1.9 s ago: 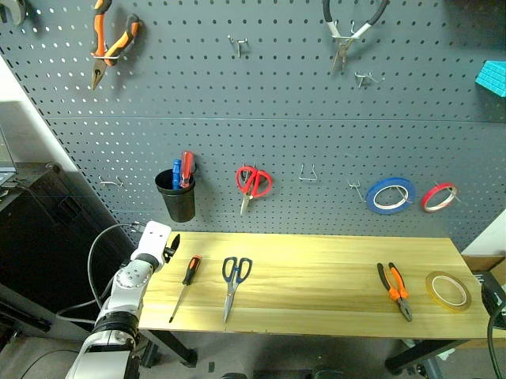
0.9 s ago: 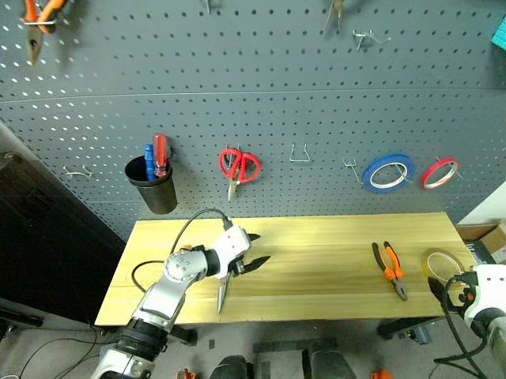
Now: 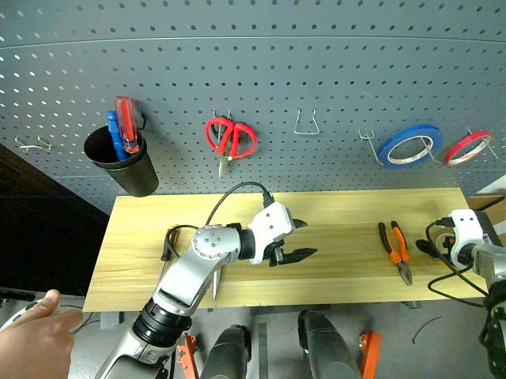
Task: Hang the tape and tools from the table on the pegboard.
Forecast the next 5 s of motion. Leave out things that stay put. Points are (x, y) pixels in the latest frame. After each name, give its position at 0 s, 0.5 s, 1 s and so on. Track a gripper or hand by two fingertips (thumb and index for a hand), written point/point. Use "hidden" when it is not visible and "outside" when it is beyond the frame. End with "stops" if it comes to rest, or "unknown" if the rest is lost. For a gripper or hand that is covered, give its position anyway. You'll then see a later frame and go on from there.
yellow tape roll: (451, 249) (458, 252) (463, 230) (407, 181) (380, 165) (369, 158) stops
orange and black pliers: (396, 252) (402, 255) (400, 254) hidden hidden (396, 253) (398, 253) (401, 253) (405, 254) (393, 242) (340, 180)
left gripper: (308, 224)/(319, 250) (309, 229)/(319, 256) (307, 224)/(317, 251) (280, 210)/(292, 235) (284, 202)/(297, 228) (284, 217)/(293, 244) (291, 232)/(296, 261) (297, 240)/(301, 270) (296, 240)/(301, 271) (288, 238)/(295, 267) (248, 222)/(262, 244)
right gripper: (415, 242)/(447, 238) (429, 246)/(451, 241) (435, 238)/(446, 234) (371, 198)/(383, 193) (349, 179)/(362, 172) (369, 208)/(396, 211) (385, 239)/(417, 242) (389, 253)/(419, 252) (395, 253)/(414, 252) (384, 243)/(404, 241) (329, 186)/(351, 182)
human hand: (54, 293)/(81, 314) (14, 317)/(48, 340) outside outside outside outside outside outside outside outside outside

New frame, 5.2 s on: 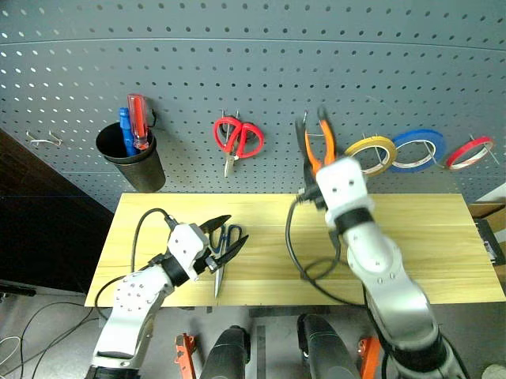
yellow tape roll: (369, 156) (360, 156) (351, 156) (348, 157) (350, 159) (348, 159) (348, 160) (350, 161) (350, 163) stops
orange and black pliers: (319, 156) (315, 104) (307, 92) (281, 68) (283, 98) (295, 119) (300, 123) (304, 123) stops
blue-handled scissors: (222, 257) (220, 260) (216, 263) (216, 264) (216, 266) (215, 267) (216, 266) (218, 264) (218, 265) (220, 265) (228, 259)
black and orange screwdriver: (170, 258) (167, 262) (163, 266) (162, 267) (163, 268) (162, 268) (163, 268) (165, 268) (167, 268) stops
left gripper: (232, 216)/(249, 235) (245, 196)/(264, 215) (251, 183)/(271, 202) (249, 181)/(270, 199) (246, 179)/(267, 197) (244, 184)/(263, 203) (230, 224)/(249, 238) (196, 276)/(224, 281) (204, 268)/(230, 272) (213, 269)/(225, 270) (216, 269)/(223, 271)
right gripper: (307, 163)/(330, 158) (299, 114)/(334, 99) (291, 101)/(324, 90) (265, 80)/(299, 61) (269, 107)/(299, 95) (282, 136)/(311, 128) (282, 194)/(316, 177) (265, 243)/(290, 218) (260, 252)/(284, 225) (258, 261)/(280, 232) (267, 260)/(290, 234)

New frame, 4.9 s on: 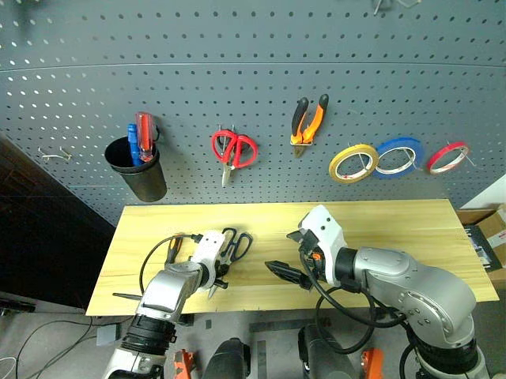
yellow tape roll: (353, 163) (353, 163) (357, 164) (358, 165) (360, 165) (361, 166) (362, 168) (356, 166) (353, 166) (363, 169) (371, 174)
orange and black pliers: (308, 126) (306, 126) (311, 126) (313, 127) (315, 127) (316, 127) (319, 129) (312, 128) (308, 128) (320, 130) (327, 136)
blue-handled scissors: (230, 258) (217, 261) (220, 220) (227, 201) (233, 182) (238, 167) (241, 167) (234, 168) (231, 170) (242, 168) (251, 168)
black and orange screwdriver: (170, 268) (167, 268) (168, 268) (168, 267) (169, 267) (170, 266) (173, 265) (168, 270) (167, 276) (172, 260) (174, 164)
left gripper: (217, 268)/(225, 271) (209, 270)/(215, 273) (210, 228)/(215, 233) (217, 211)/(226, 219) (225, 194)/(237, 204) (210, 202)/(231, 214) (149, 262)/(176, 266) (161, 255)/(187, 256) (162, 264)/(173, 266) (173, 247)/(181, 249) (171, 159)/(181, 160)
right gripper: (264, 262)/(286, 235) (281, 253)/(304, 227) (292, 242)/(315, 212) (286, 234)/(310, 201) (280, 225)/(304, 189) (273, 227)/(297, 191) (253, 250)/(277, 221) (241, 253)/(263, 220) (247, 257)/(266, 223) (255, 242)/(274, 202) (266, 223)/(281, 179)

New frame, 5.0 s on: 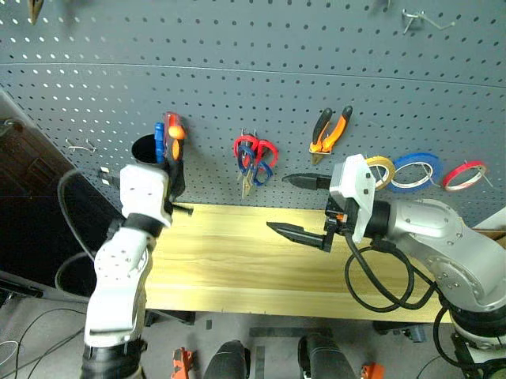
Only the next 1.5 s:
orange and black pliers: (327, 136) (326, 142) (326, 145) (328, 148)
black and orange screwdriver: (174, 164) (161, 89) (166, 129) (186, 160)
left gripper: (171, 159)/(181, 160) (154, 86)/(169, 87) (154, 114)/(173, 117) (153, 107)/(200, 116)
right gripper: (266, 223)/(281, 179) (269, 211)/(284, 166) (267, 206)/(284, 161) (269, 199)/(286, 155)

